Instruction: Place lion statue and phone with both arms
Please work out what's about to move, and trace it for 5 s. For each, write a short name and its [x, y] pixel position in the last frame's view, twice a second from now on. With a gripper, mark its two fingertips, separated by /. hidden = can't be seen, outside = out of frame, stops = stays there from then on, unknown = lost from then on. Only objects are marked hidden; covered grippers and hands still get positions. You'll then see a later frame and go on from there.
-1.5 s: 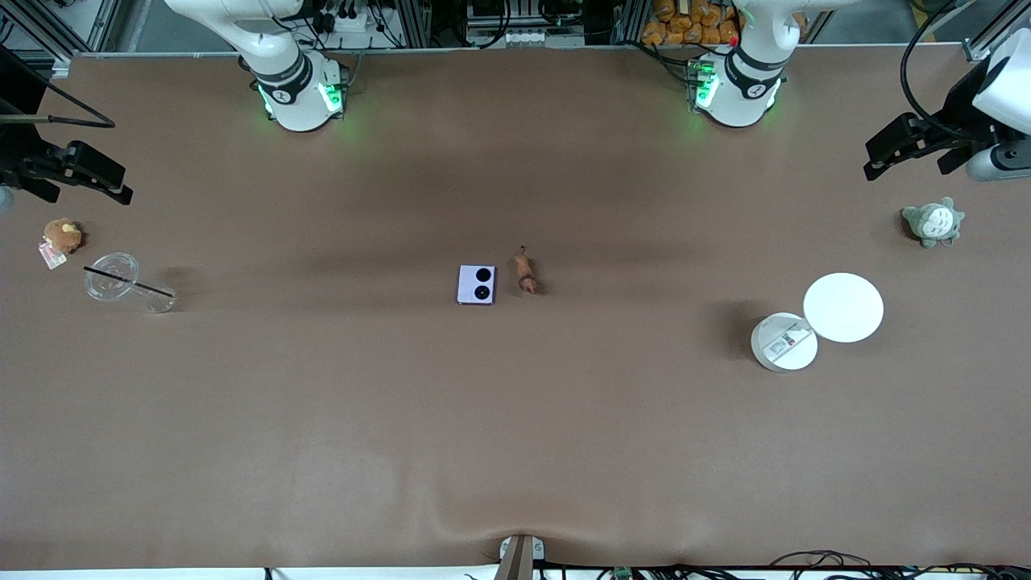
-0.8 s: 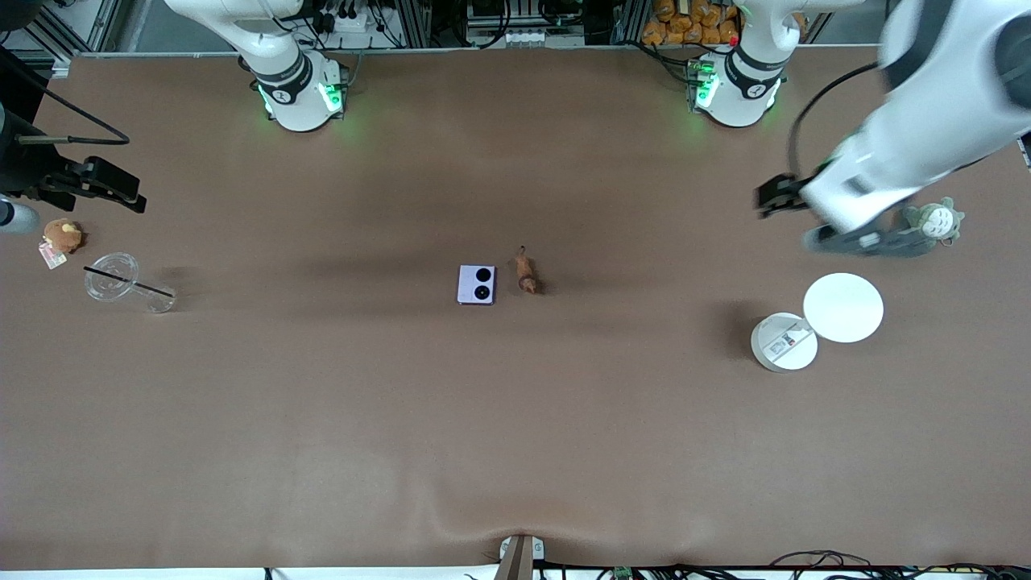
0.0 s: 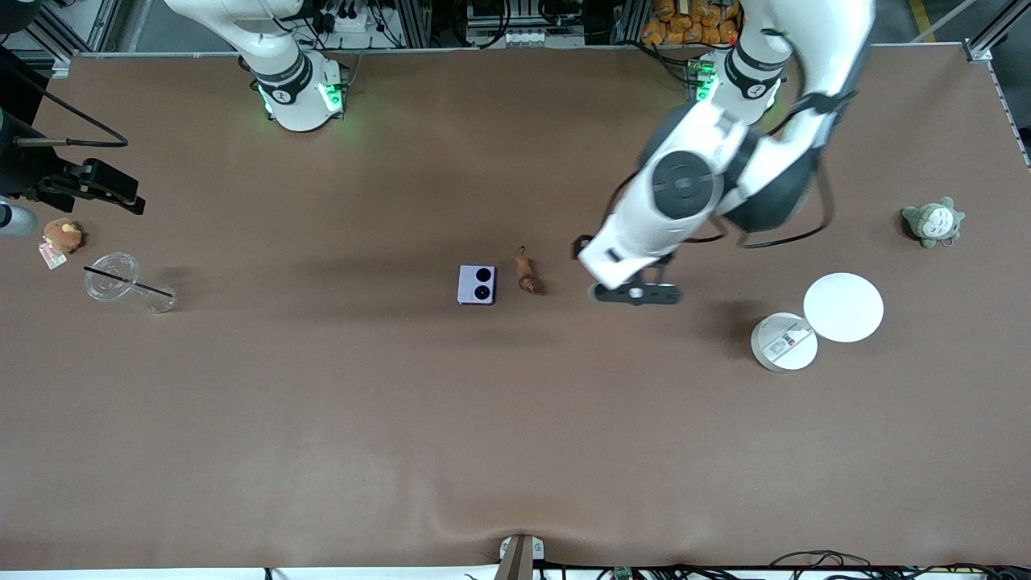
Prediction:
robot's left gripper: [585, 263]/[636, 265] [524, 280]/[570, 276] [509, 281]/[553, 274] [507, 282]/[544, 275] [510, 285]/[544, 278] [514, 288]/[542, 282] [519, 288]/[535, 285] [535, 306]/[552, 302] [599, 334]/[617, 331] [640, 343]/[658, 340] [680, 348]/[698, 346]
robot's right gripper: [75, 205]/[140, 207] [75, 206]/[140, 208] [71, 207]/[137, 209] [92, 227]/[156, 228] [117, 275]/[182, 271] [200, 287]/[261, 276] [313, 297]/[365, 287] [338, 299]/[389, 297] [385, 283]/[434, 286] [434, 287]/[478, 289] [450, 291]/[492, 290]

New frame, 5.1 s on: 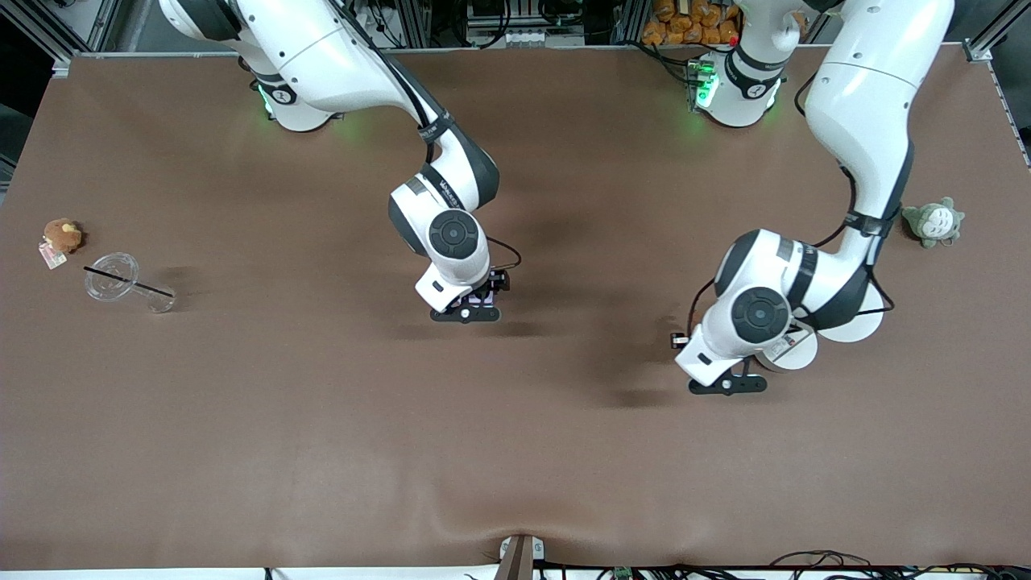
lavender folded phone: [477, 285] [477, 285] [477, 285] [457, 293] [413, 309] [370, 326] [320, 328] [266, 322] [212, 315] stops
robot's left gripper: [691, 348]/[709, 347] [723, 353]/[741, 353] [718, 353]/[735, 353] [723, 353]/[741, 354] [714, 352]/[751, 354] [704, 340]/[750, 344] [709, 333]/[757, 338] [705, 330]/[754, 335] [716, 325]/[767, 331] [747, 286]/[808, 290] [803, 271]/[871, 269]
robot's right gripper: [451, 290]/[493, 289] [449, 289]/[490, 290] [455, 286]/[495, 289] [457, 286]/[497, 289] [460, 288]/[494, 291] [377, 320]/[415, 330] [227, 343]/[264, 351] [177, 331]/[212, 333] [188, 317]/[221, 319] [185, 314]/[219, 317] [163, 321]/[201, 324]

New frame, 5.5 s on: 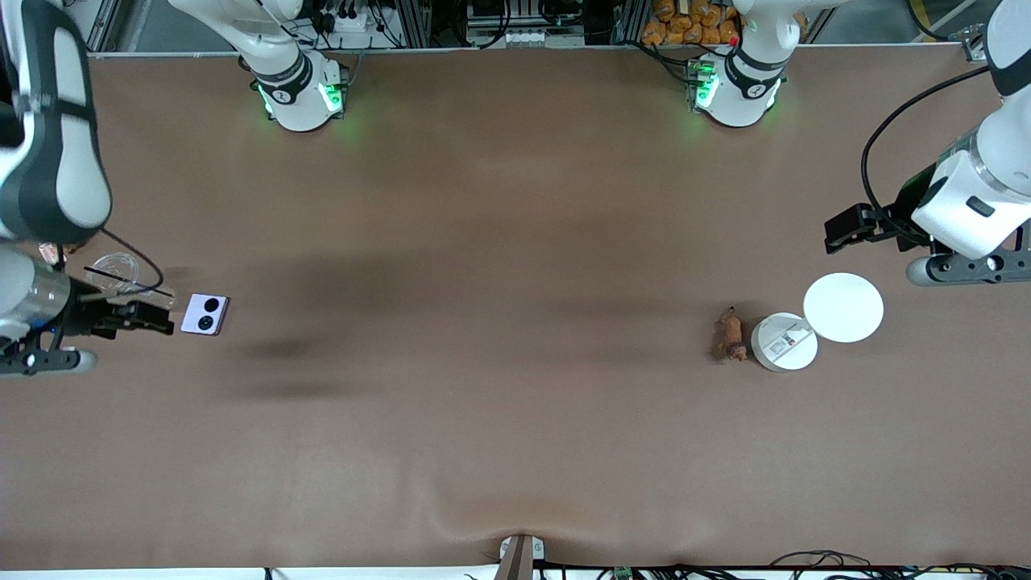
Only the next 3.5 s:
robot's left gripper: [831, 251]/[898, 247] [848, 230]/[917, 225] [863, 209]/[933, 203] [857, 173]/[926, 166] [857, 159]/[925, 154] [858, 157]/[926, 152] [861, 158]/[929, 152] [873, 159]/[941, 152]
robot's right gripper: [114, 333]/[167, 329] [84, 239]/[147, 236] [44, 180]/[108, 181] [34, 186]/[99, 189] stops

